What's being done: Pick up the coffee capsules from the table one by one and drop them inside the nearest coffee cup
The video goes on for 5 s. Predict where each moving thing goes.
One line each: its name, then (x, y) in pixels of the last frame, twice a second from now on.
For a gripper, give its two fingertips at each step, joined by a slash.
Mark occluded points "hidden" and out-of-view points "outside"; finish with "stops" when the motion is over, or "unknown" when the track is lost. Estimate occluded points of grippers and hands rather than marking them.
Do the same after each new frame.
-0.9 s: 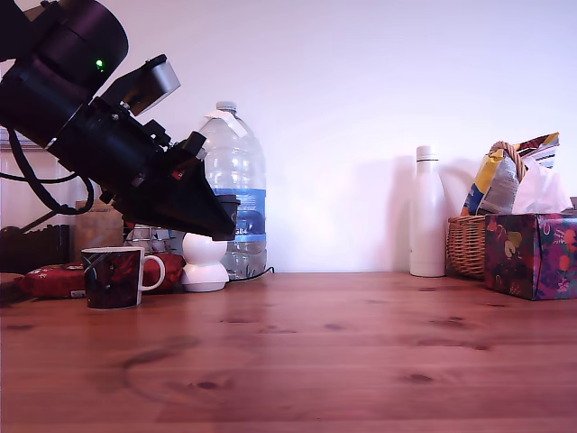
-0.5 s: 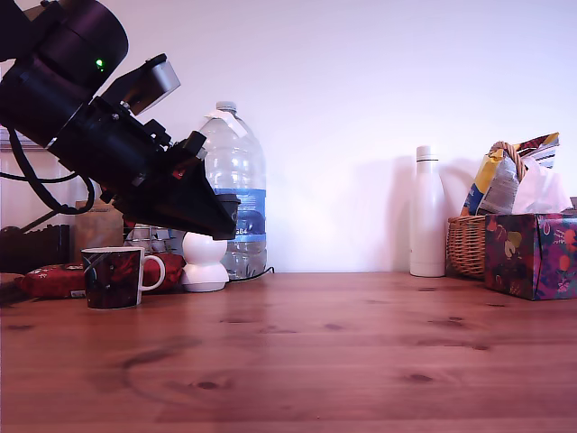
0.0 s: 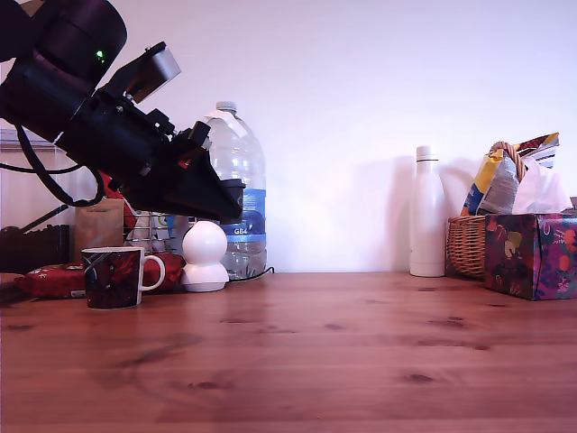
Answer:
dark coffee capsule: (229, 198) (190, 176) (139, 160) (81, 156) (34, 160) (54, 153) (82, 163) (101, 180) (115, 200) (112, 229) (115, 239)
gripper: (223, 218)/(235, 215) (195, 191)/(206, 187) (134, 187)/(146, 184) (64, 175)/(77, 172) (20, 175)/(35, 173) (45, 177)/(60, 174) (79, 173)/(92, 171) (91, 173)/(104, 171) (105, 211)/(118, 209) (100, 241)/(113, 240) (101, 239)/(114, 239)

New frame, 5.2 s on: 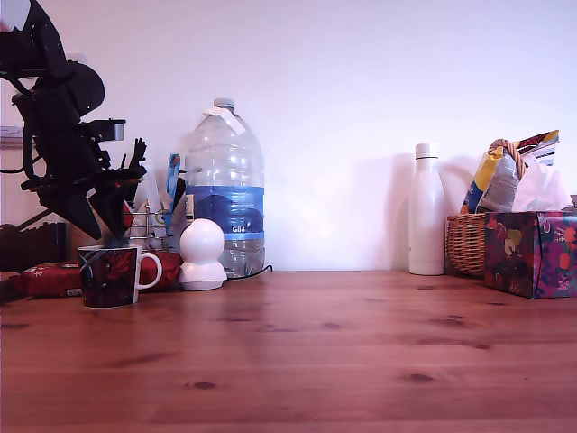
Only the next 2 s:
gripper: (102, 238)/(119, 237) (90, 242)/(132, 238) (102, 183)/(130, 176) (119, 150)/(123, 149) (90, 187)/(90, 187)

